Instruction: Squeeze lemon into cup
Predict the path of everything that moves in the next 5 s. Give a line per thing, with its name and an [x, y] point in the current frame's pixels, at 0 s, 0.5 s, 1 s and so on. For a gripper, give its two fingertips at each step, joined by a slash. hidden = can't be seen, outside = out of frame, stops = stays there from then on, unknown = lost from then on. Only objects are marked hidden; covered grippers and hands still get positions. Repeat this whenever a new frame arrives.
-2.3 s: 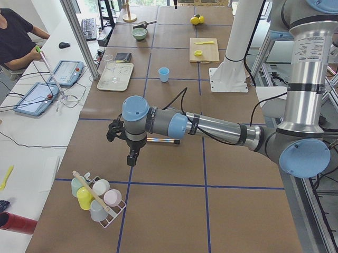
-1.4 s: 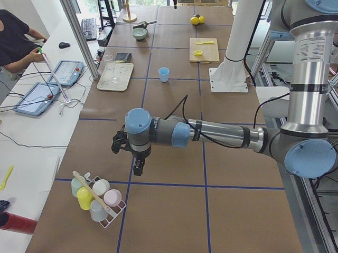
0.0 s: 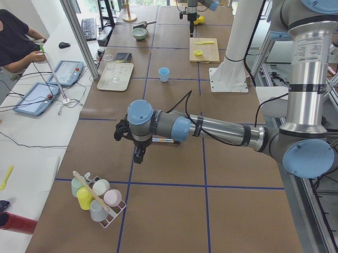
robot's right gripper: [190, 38]/[190, 34] [199, 49]/[198, 43] [199, 54]/[198, 48] [198, 57]/[198, 51] [198, 58]/[198, 52] [197, 57]/[197, 52] [197, 56]/[197, 52] [196, 55]/[197, 51] [196, 53]/[196, 51] [196, 52]/[196, 49] [195, 50]/[196, 47]

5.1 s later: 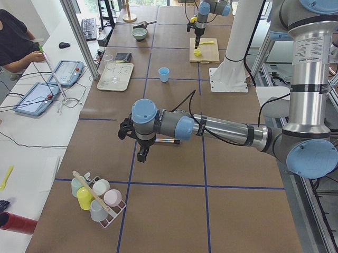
yellow lemon slice: [198, 49] [192, 50] [187, 51] [179, 55] [171, 62] [165, 67] hidden hidden hidden hidden hidden
robot's left gripper: [144, 159]/[151, 142] [144, 159]/[151, 142] [145, 160]/[151, 143] [146, 161]/[152, 144] [146, 161]/[153, 144] [146, 160]/[153, 143] [146, 160]/[153, 143] [146, 160]/[153, 143] [146, 160]/[152, 144] [148, 147]/[154, 132] [150, 144]/[153, 131]
robot's right gripper: [195, 49]/[195, 46] [194, 49]/[194, 46] [186, 52]/[187, 49] [174, 56]/[175, 53] [164, 65]/[166, 62] [161, 69]/[163, 66] [161, 70]/[164, 66] [162, 70]/[165, 66] [162, 64]/[166, 60] [167, 43]/[169, 38] [169, 28]/[169, 22]

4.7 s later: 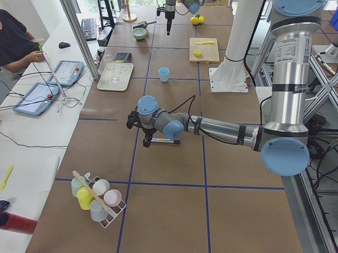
steel muddler with black tip: [163, 141] [163, 141] [163, 141] [163, 142] [163, 132] [163, 105] [164, 77] [164, 51] [162, 55] [161, 58] [160, 60]
robot's left gripper: [149, 145]/[154, 131] [151, 145]/[154, 132] [152, 147]/[155, 136] [153, 144]/[154, 140] [153, 136]/[155, 132] [155, 101]/[157, 97] [160, 63]/[163, 60] [157, 45]/[160, 42] [157, 47]/[159, 45] [155, 52]/[157, 49] [155, 57]/[157, 54]
robot's right gripper: [168, 36]/[169, 31] [170, 25]/[170, 20] [171, 24]/[171, 18] [171, 24]/[171, 18] [172, 24]/[171, 19] [172, 24]/[171, 18] [172, 24]/[171, 18] stops

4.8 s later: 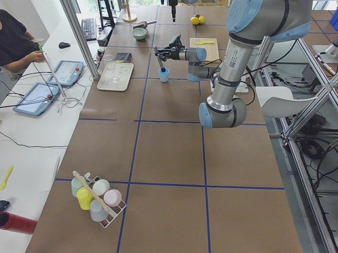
steel muddler with black tip: [160, 60] [161, 60] [161, 60] [162, 60] [160, 43] [156, 51] [152, 70] [149, 90] [156, 105] [164, 121] [167, 129]
robot's left gripper: [155, 55]/[157, 52] [157, 60]/[159, 57] [158, 61]/[159, 59] [158, 55]/[160, 53] [157, 38]/[159, 35] [152, 42]/[154, 40] [145, 65]/[147, 64] [139, 86]/[142, 83] [147, 105]/[149, 102] [157, 127]/[158, 123] [159, 133]/[159, 130]

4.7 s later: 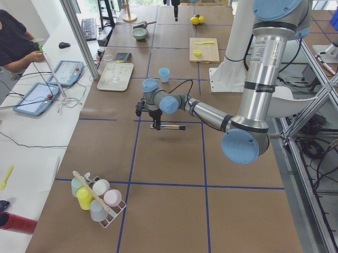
steel muddler with black tip: [167, 127] [167, 130] [166, 133] [166, 134] [166, 135] [166, 136] [166, 136] [166, 136] [166, 136] hidden hidden
robot's left gripper: [159, 130]/[159, 127] [158, 135]/[158, 131] [157, 136]/[158, 133] [157, 138]/[158, 134] [157, 138]/[158, 135] [156, 139]/[157, 133] [146, 134]/[149, 122] [144, 150]/[151, 135] [150, 164]/[157, 147] [154, 174]/[161, 157] [155, 175]/[161, 158]
robot's right gripper: [176, 22]/[176, 17] [177, 22]/[177, 17] [177, 22]/[177, 17] [177, 22]/[177, 17] [177, 22]/[177, 17] [177, 22]/[177, 17] [176, 19]/[176, 14] [174, 11]/[174, 6] [174, 6]/[174, 1] stops

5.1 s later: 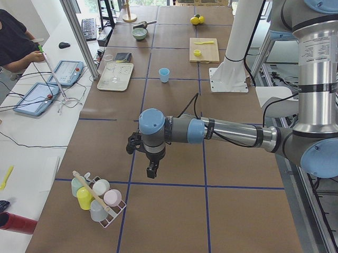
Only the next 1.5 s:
robot's left gripper: [154, 175]/[160, 158] [154, 178]/[160, 160] [154, 178]/[160, 160] [144, 167]/[152, 150]

